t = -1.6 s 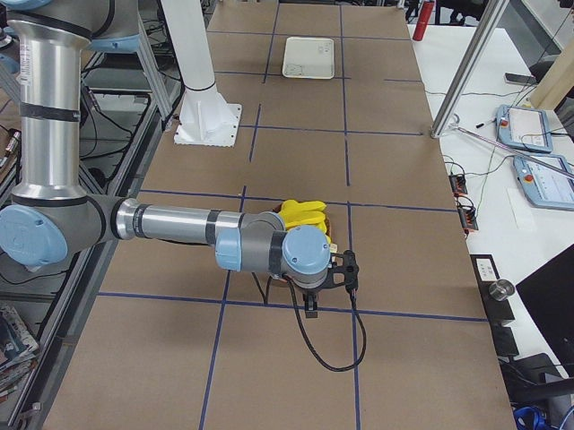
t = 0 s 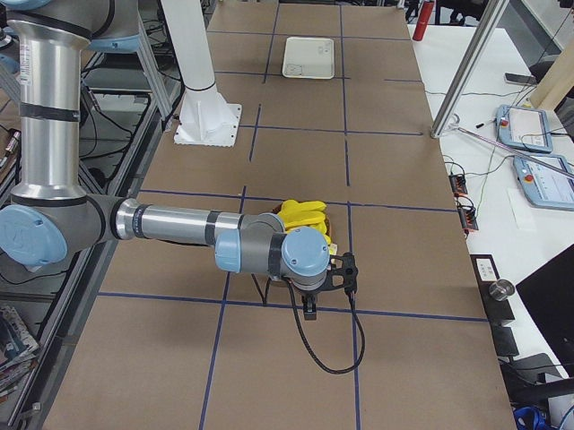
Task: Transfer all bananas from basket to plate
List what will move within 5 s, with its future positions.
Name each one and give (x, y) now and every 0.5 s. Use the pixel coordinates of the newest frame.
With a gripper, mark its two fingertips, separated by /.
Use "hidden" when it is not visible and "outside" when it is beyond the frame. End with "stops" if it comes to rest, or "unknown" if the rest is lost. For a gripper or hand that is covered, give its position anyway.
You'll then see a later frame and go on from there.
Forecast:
robot's right gripper: (309, 274)/(310, 308) (310, 273)/(311, 307) (316, 264)/(320, 298) (324, 243)/(330, 274) (327, 204)/(332, 231) (316, 194)/(319, 218) (304, 185)/(309, 206) (299, 179)/(303, 198) (292, 185)/(296, 203) (288, 192)/(291, 209) (287, 194)/(290, 211)

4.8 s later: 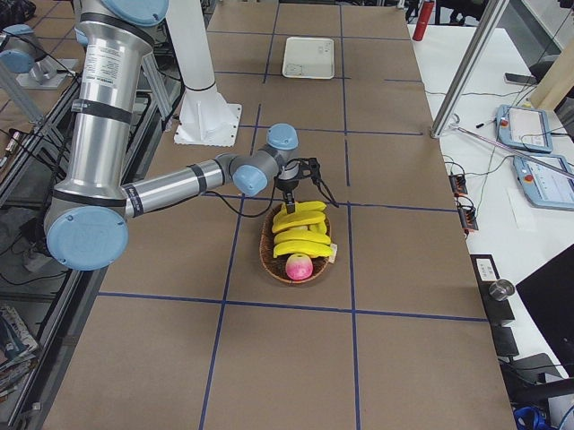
yellow banana: (301, 209) (301, 209) (301, 209) (301, 209) (301, 209) (301, 209) (301, 209) (301, 208) (301, 208) (303, 203) (307, 182)
robot's right gripper: (287, 194)/(290, 212) (287, 195)/(290, 211) (286, 197)/(289, 213) (286, 197)/(289, 214) (286, 199)/(289, 215) (286, 200)/(289, 217) (286, 201)/(289, 217) (287, 204)/(289, 219) (288, 208)/(289, 217) (290, 205)/(291, 214) (291, 179)/(292, 189)

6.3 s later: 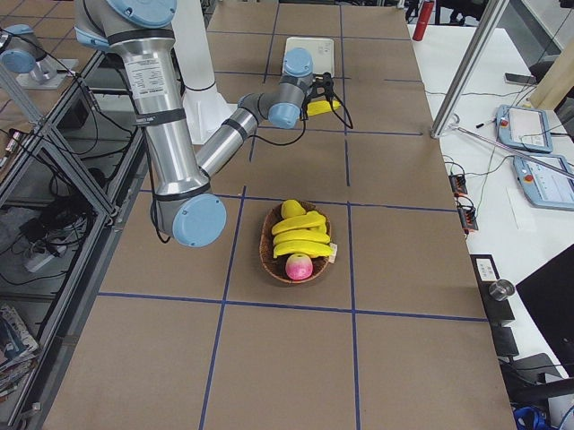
yellow banana: (318, 107) (317, 98) (317, 90) (317, 83) (315, 82) (314, 80) (311, 79) (308, 77) (306, 76) stops
robot's left gripper: outside outside (328, 2)/(328, 4) (335, 8)/(336, 7) (337, 13)/(340, 9) (340, 18)/(346, 10) (335, 33)/(341, 24) (328, 44)/(334, 34) (322, 58)/(327, 47) (315, 67)/(320, 57) (305, 78)/(309, 67)
robot's right gripper: (302, 108)/(303, 117) (301, 97)/(302, 106) (301, 88)/(302, 97) (301, 83)/(302, 92) (301, 81)/(301, 91) (297, 78)/(298, 88) (295, 77)/(296, 86) (292, 76)/(292, 86) (290, 74)/(290, 83) stops

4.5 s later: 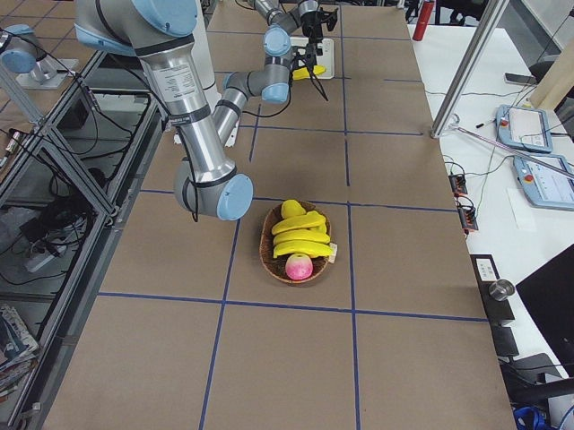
yellow banana: (308, 72) (308, 72) (307, 72) (307, 72) (309, 71) (311, 69) (311, 58) (312, 47) stops
robot's left gripper: (315, 67)/(320, 57) (305, 78)/(309, 67) (304, 79)/(308, 70) (306, 79)/(309, 73) (308, 78)/(310, 75) (316, 76)/(318, 73) (326, 62)/(327, 62) (318, 48)/(318, 49) (317, 42)/(317, 43) stops
robot's right gripper: (291, 71)/(291, 80) (291, 71)/(292, 80) (291, 71)/(292, 80) (290, 71)/(291, 80) (289, 65)/(290, 84) (289, 61)/(291, 84) (293, 63)/(294, 87) (295, 67)/(296, 91) (298, 74)/(299, 97) stops

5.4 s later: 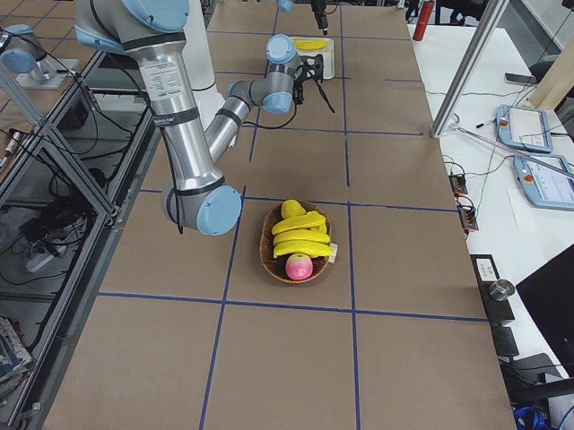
robot's left gripper: (320, 31)/(324, 36) (334, 10)/(336, 17) (335, 5)/(336, 12) (333, 9)/(333, 14) (332, 10)/(332, 14) (332, 21)/(334, 22) (331, 26)/(333, 26) stops
robot's right gripper: (302, 75)/(302, 99) (308, 80)/(306, 104) (307, 114)/(306, 138) (298, 147)/(300, 171) (292, 181)/(297, 206) (294, 199)/(298, 223) (291, 207)/(294, 229) (290, 212)/(292, 227) stops

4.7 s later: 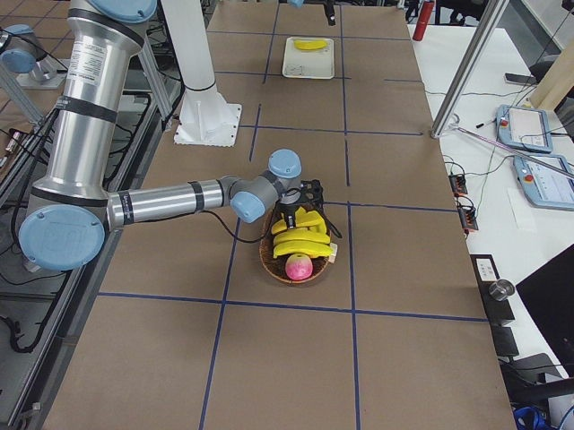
yellow banana: (298, 221) (299, 212) (303, 194) (314, 153) (312, 116) (310, 85) (308, 78) stops
robot's left gripper: (330, 26)/(333, 27) (330, 27)/(333, 27) (331, 29)/(333, 30) (334, 38)/(336, 37) (335, 44)/(340, 39) (326, 59)/(333, 51) (317, 67)/(324, 57) (308, 76)/(314, 66) (304, 81)/(310, 73) (308, 80)/(310, 77) (309, 81)/(311, 78)
robot's right gripper: (289, 216)/(291, 229) (290, 214)/(291, 224) (290, 192)/(292, 203) (301, 150)/(303, 161) (303, 110)/(305, 120) (296, 81)/(297, 91) (293, 75)/(294, 84) (291, 72)/(293, 82) (290, 72)/(292, 82) (290, 73)/(292, 84) (288, 64)/(292, 86)

